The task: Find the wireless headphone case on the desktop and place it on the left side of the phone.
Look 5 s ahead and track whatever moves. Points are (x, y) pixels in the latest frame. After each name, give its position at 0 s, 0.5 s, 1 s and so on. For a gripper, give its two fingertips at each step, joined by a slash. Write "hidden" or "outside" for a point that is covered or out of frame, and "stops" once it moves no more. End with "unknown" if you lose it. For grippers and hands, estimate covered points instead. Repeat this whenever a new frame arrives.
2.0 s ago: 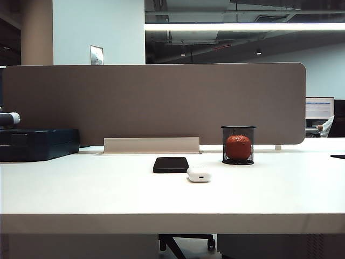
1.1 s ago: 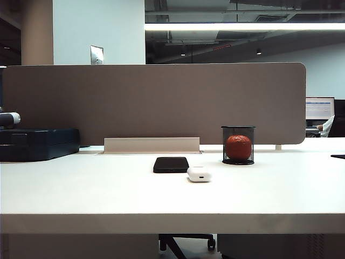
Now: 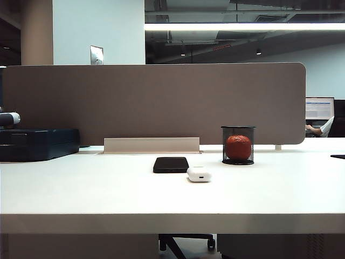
robot's right gripper: outside outside outside outside (236, 1)/(250, 14) (219, 50)/(236, 61) (193, 94)/(222, 103) (172, 141)/(216, 147) (175, 158)/(217, 161) (177, 178)/(220, 179) (177, 178)/(216, 179)

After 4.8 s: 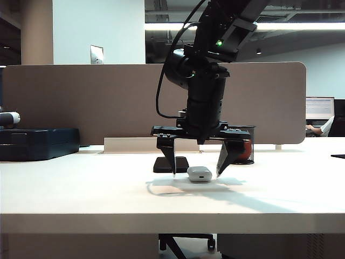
white wireless headphone case: (199, 174) (199, 174) (199, 174) (199, 174) (185, 147) (161, 120) (149, 124) (137, 128) (135, 148) (138, 155) (140, 161)
robot's right gripper: (175, 176)/(217, 178) (185, 179)/(213, 180) (188, 178)/(209, 179) (188, 179)/(209, 180) (178, 156)/(198, 158) (150, 117)/(168, 123) (141, 123)/(156, 129) (127, 127)/(141, 133) (126, 150)/(140, 154) (131, 160)/(145, 164) (131, 161)/(145, 165)

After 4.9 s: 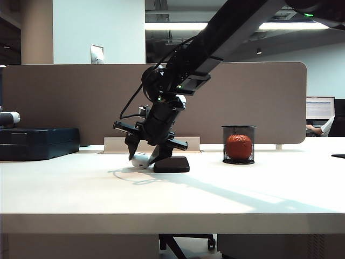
robot's right gripper: (131, 161)/(145, 165) (130, 161)/(146, 166) (125, 129)/(144, 134) (155, 86)/(162, 88) (209, 49)/(210, 50) (237, 25)/(237, 25) (236, 5)/(237, 5) outside outside outside (261, 6)/(262, 6)

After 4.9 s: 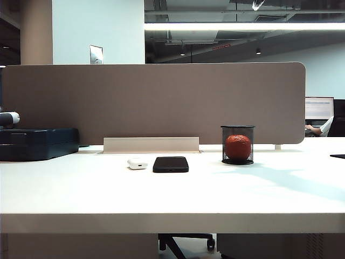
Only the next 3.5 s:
robot's right gripper: (258, 6)/(258, 6) outside outside outside outside outside outside outside

